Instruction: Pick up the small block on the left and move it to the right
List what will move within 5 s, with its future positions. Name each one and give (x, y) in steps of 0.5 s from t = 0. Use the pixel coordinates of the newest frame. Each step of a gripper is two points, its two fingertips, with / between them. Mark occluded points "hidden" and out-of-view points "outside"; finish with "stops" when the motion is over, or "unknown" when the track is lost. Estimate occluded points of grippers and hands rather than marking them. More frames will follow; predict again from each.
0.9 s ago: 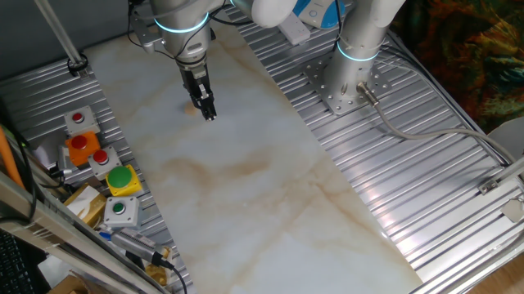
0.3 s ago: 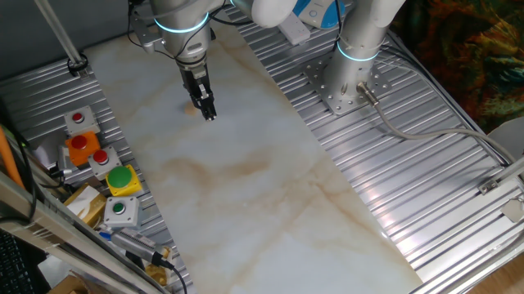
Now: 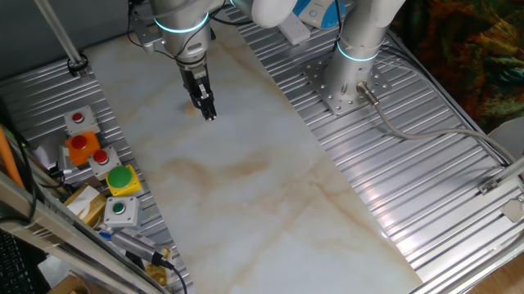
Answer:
gripper: (209, 120)/(194, 93) (209, 120)/(194, 93) (208, 119)/(197, 95) (203, 110)/(198, 98) (193, 103)/(188, 93) (190, 105)/(185, 96) (194, 108)/(186, 97) (195, 113)/(186, 101) (196, 115)/(186, 103) stops

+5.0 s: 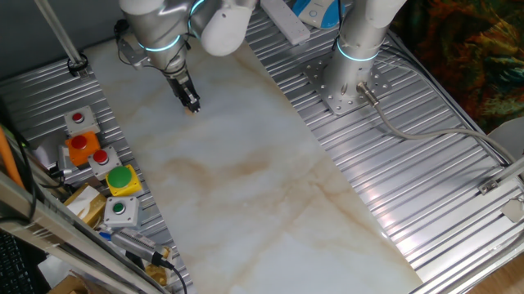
small wooden block: (191, 108) (195, 118) (199, 127) (207, 145) (217, 167) (221, 187) (223, 190) stops
gripper: (195, 113)/(189, 105) (194, 117)/(188, 109) (202, 130)/(196, 121) (210, 149)/(204, 139) (218, 171)/(213, 160) (222, 190)/(217, 179) (224, 193)/(218, 182) (225, 196)/(220, 185) (227, 198)/(221, 187) (229, 200)/(221, 183) (232, 182)/(219, 160)

